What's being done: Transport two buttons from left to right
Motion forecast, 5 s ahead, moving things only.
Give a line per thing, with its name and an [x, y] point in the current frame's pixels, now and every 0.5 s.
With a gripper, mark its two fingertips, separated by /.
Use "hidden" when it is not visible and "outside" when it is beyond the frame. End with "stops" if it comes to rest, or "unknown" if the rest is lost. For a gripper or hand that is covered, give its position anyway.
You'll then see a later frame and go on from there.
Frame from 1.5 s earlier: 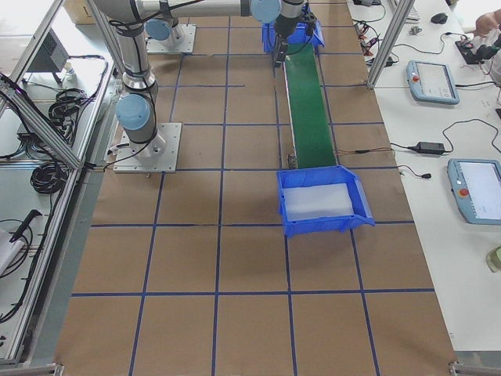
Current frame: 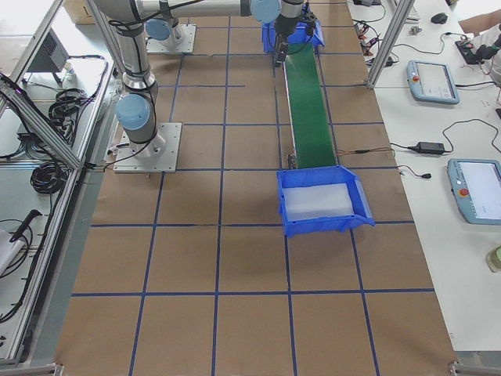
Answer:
robot's left gripper: outside outside outside outside outside/[285, 2] [306, 9]/[294, 15] [307, 26]/[292, 28] [303, 31]/[290, 32] [302, 27]/[298, 28] [305, 6]/[301, 9] [304, 22]/[303, 26]

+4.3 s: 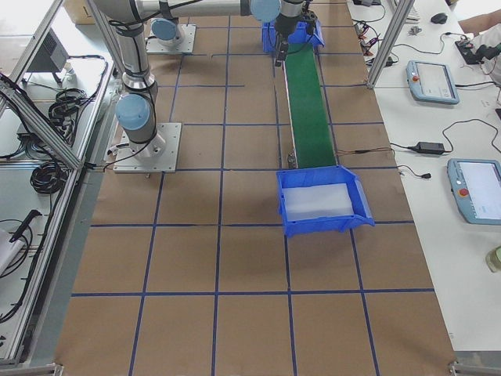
yellow-capped push button: hidden hidden hidden [299, 50] [299, 52] [300, 55] [300, 57] [300, 59] [301, 61] stops
robot's left gripper: [305, 10]/[301, 13] [305, 14]/[303, 18] [301, 37]/[300, 41] [298, 47]/[298, 51] [300, 44]/[300, 51] [299, 20]/[298, 32] [294, 8]/[287, 18] [289, 15]/[277, 20] [286, 24]/[274, 27] [284, 30]/[274, 32] [287, 24]/[283, 26]

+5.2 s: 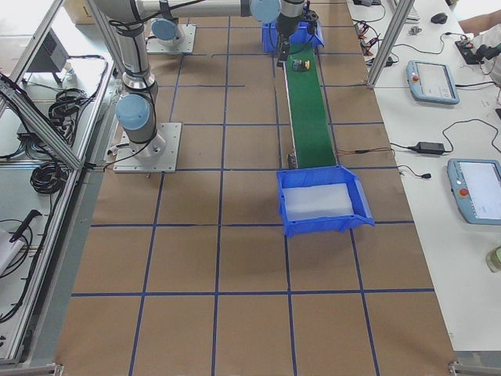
yellow-capped push button: [301, 65] [301, 67] [302, 69] [302, 71] [302, 73] [302, 75] [303, 77] [303, 79] [304, 81] [304, 83] [304, 85]
red-capped push button: hidden hidden hidden hidden [298, 49] [298, 51] [298, 53] [298, 54] [298, 56] stops
robot's left gripper: [293, 15]/[289, 17] [305, 12]/[304, 16] [306, 32]/[306, 36] [303, 42]/[303, 46] [301, 44]/[302, 49] [303, 32]/[305, 44] [296, 1]/[298, 13] outside/[283, 4] outside/[278, 3] stops

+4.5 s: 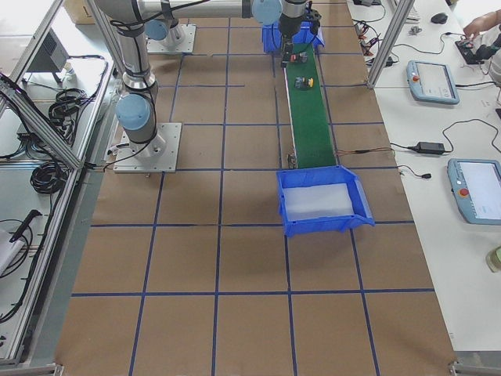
yellow-capped push button: [304, 83] [304, 85] [304, 87] [305, 89] [305, 92] [306, 94] [306, 96] [306, 98] [307, 100] [307, 102] [307, 105]
red-capped push button: [298, 58] [299, 60] [299, 62] [299, 64] [299, 65] [300, 67] [300, 68] hidden hidden hidden hidden
robot's right gripper: [282, 50]/[283, 66] [282, 50]/[283, 66] [282, 50]/[283, 66] [282, 51]/[284, 66] [284, 51]/[285, 67] [290, 58]/[291, 74] [301, 75]/[301, 91] [307, 88]/[308, 104] [309, 95]/[309, 110] stops

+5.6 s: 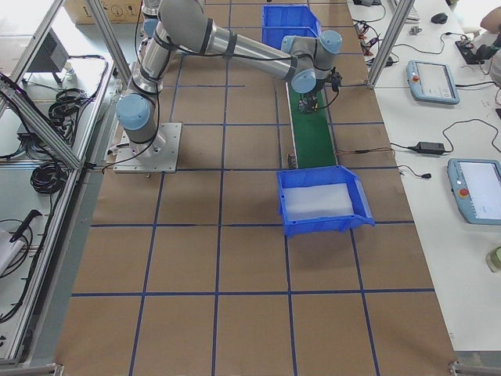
yellow-capped push button: [308, 107] [308, 110] [309, 112] [309, 115] [310, 117] [310, 119] [316, 128] [326, 140] [332, 153] [326, 175] [319, 197]
red-capped push button: hidden hidden hidden [303, 84] hidden hidden hidden hidden hidden hidden [305, 99]
robot's right gripper: [306, 97]/[307, 112] [306, 100]/[307, 112] [310, 100]/[310, 100] [311, 101]/[311, 102] [309, 109]/[310, 118] [306, 113]/[307, 124] [310, 116]/[310, 121] [323, 118]/[325, 123] [327, 155]/[329, 162] [315, 191]/[317, 199] [313, 202]/[314, 210]

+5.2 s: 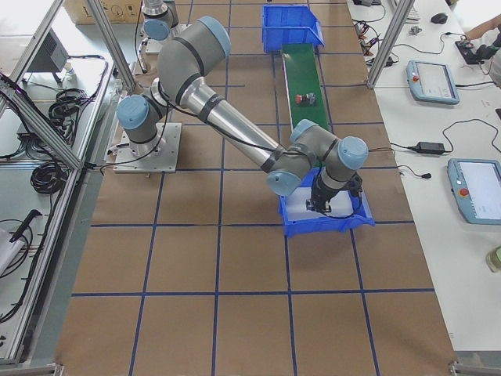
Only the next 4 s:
red-capped push button: [305, 99] [306, 101] hidden hidden hidden [308, 110] [311, 116] [317, 125] [323, 134]
robot's right gripper: [313, 202]/[315, 210] [314, 197]/[317, 210] [318, 165]/[325, 185] [312, 117]/[322, 134] [308, 101]/[316, 116] [310, 100]/[318, 115] [310, 104]/[316, 117] [313, 107]/[316, 112] [326, 118]/[328, 124]

